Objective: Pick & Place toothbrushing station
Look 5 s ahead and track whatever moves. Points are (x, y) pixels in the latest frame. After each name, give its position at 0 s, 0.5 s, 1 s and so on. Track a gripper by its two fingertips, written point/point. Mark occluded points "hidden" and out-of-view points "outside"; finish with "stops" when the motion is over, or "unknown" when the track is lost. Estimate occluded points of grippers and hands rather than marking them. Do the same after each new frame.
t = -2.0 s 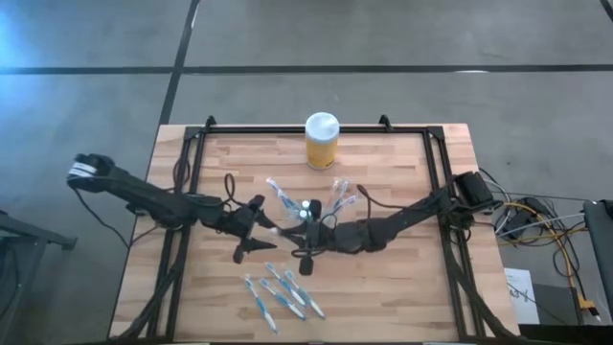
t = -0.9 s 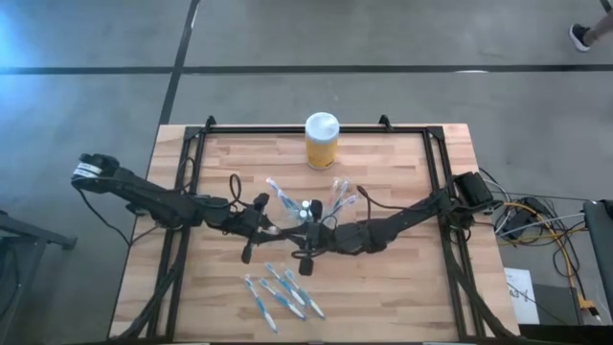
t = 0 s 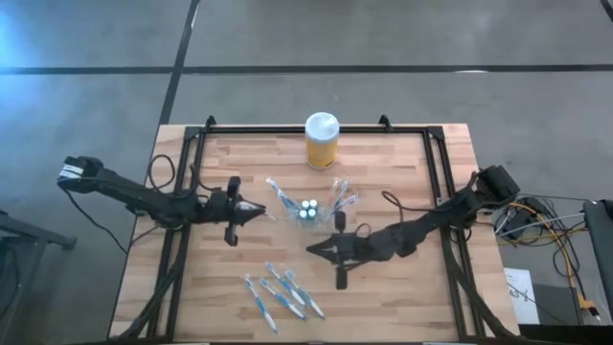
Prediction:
blue and white toothbrush: (259, 212) (273, 202) (278, 203) (281, 205) (284, 207) (283, 210) (282, 212) (282, 211) (284, 206) stops
robot's left gripper: (264, 207)/(264, 208) (275, 196)/(275, 198) (291, 198)/(291, 200) (294, 202)/(294, 204) (292, 201)/(293, 206) (278, 189)/(279, 195) (266, 225)/(266, 225) (276, 215)/(276, 215) (280, 198)/(280, 198) (279, 208)/(279, 208) (291, 195)/(291, 195)
robot's right gripper: (305, 247)/(305, 247) (317, 252)/(317, 252) stops

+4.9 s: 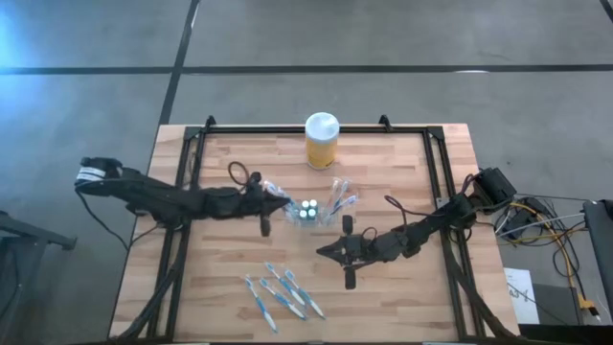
blue and white toothbrush: (305, 294) (305, 294) (305, 294) (305, 294) (305, 294) (305, 294) (305, 294) (304, 281) (304, 269) (304, 256) (304, 247)
robot's left gripper: (290, 200)/(290, 200) (290, 201)/(290, 201) (247, 235)/(247, 235) (236, 220)/(236, 220) (232, 220)/(232, 220) (232, 220)/(232, 220) (232, 220)/(232, 220) (232, 220)/(232, 220) (232, 219)/(231, 219) (234, 229)/(234, 230) (244, 228)/(244, 229)
robot's right gripper: (316, 251)/(316, 251) (316, 252)/(316, 251) (313, 254)/(313, 253) (306, 264)/(306, 264) (312, 268)/(312, 266) (300, 294)/(304, 283) (292, 289)/(297, 278) (296, 279)/(296, 278) (290, 269)/(290, 269) (300, 254)/(300, 254) (303, 244)/(303, 244)

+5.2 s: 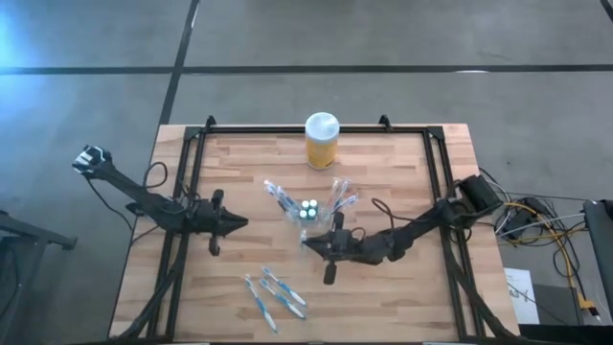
blue and white toothbrush: (304, 243) (298, 241) (298, 241) (297, 241) (297, 244) (292, 242) (279, 219) (280, 201) (287, 204) (288, 208) (288, 210)
robot's left gripper: (248, 223)/(248, 225) (261, 225)/(261, 239) (283, 221)/(284, 240) (299, 229)/(299, 248) (301, 233)/(300, 246) (298, 246)/(297, 247) (277, 211)/(277, 213) (279, 193)/(279, 194) (291, 204)/(291, 205) (292, 206)/(293, 208) (287, 205)/(290, 214)
robot's right gripper: (302, 241)/(302, 241) (296, 237)/(296, 237) (295, 236)/(295, 236) (295, 237)/(295, 237) (296, 239)/(296, 239) (296, 241)/(296, 241) (299, 248)/(299, 246) (302, 258)/(302, 257) stops

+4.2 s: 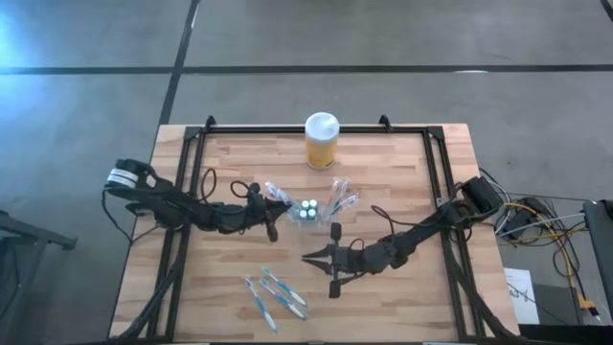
robot's left gripper: (292, 205)/(293, 206) (290, 206)/(292, 211) (282, 204)/(285, 213) (271, 207)/(272, 219) (282, 205)/(282, 207) (287, 201)/(287, 202) (270, 193)/(272, 199) (241, 215)/(241, 216) (232, 212)/(232, 212) stops
robot's right gripper: (302, 259)/(302, 257) (302, 259)/(302, 257) (302, 259)/(302, 257) (302, 259)/(302, 257) (302, 259)/(302, 257) (302, 259)/(302, 257) (302, 260)/(302, 258) (301, 264)/(301, 262) (293, 280)/(293, 278) (281, 304)/(281, 302) (273, 292)/(276, 282)

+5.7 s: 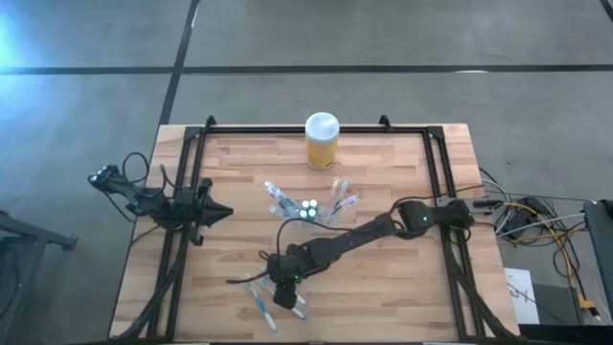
blue and white toothbrush: (284, 287) (285, 278) (273, 275) (284, 265) (284, 249) (283, 251) (282, 252) (276, 250) (275, 250) (282, 247) (298, 243)
robot's left gripper: (233, 211)/(232, 213) (233, 211)/(232, 213) (232, 216)/(232, 218) (239, 237)/(236, 244) (260, 231)/(255, 249) (280, 235)/(276, 255) (289, 241)/(287, 251) (287, 250)/(286, 252) (289, 248)/(288, 250) (288, 248)/(288, 250) (288, 242)/(285, 259)
robot's right gripper: (278, 287)/(280, 278) (280, 278)/(280, 277) (268, 273)/(268, 273) (278, 262)/(278, 262) (276, 246)/(276, 246) (275, 239)/(275, 239) (276, 246)/(276, 246) (276, 249)/(276, 246) (268, 258)/(269, 241) (270, 246)/(270, 244) (276, 249)/(276, 248)

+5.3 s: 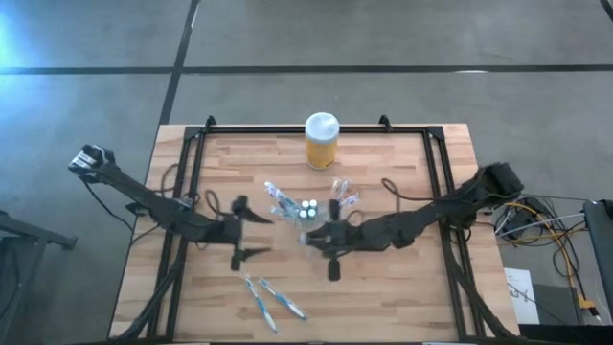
blue and white toothbrush: (308, 241) (323, 215) (328, 205) (326, 205) (326, 207) (328, 208) stops
robot's left gripper: (274, 224)/(272, 250) (249, 212)/(249, 216) (249, 217)/(249, 218) (249, 218)/(249, 218) (249, 219)/(249, 219) (250, 220)/(250, 220) (247, 233)/(247, 233) (242, 228)/(241, 228) stops
robot's right gripper: (298, 239)/(298, 238) (329, 203)/(329, 202) (326, 197)/(326, 197) (325, 202)/(325, 202) (322, 202)/(326, 199) (323, 196)/(332, 187) (326, 208)/(331, 201) (296, 260)/(296, 260) (280, 287)/(280, 282) (271, 294)/(275, 280) (276, 295)/(279, 280)

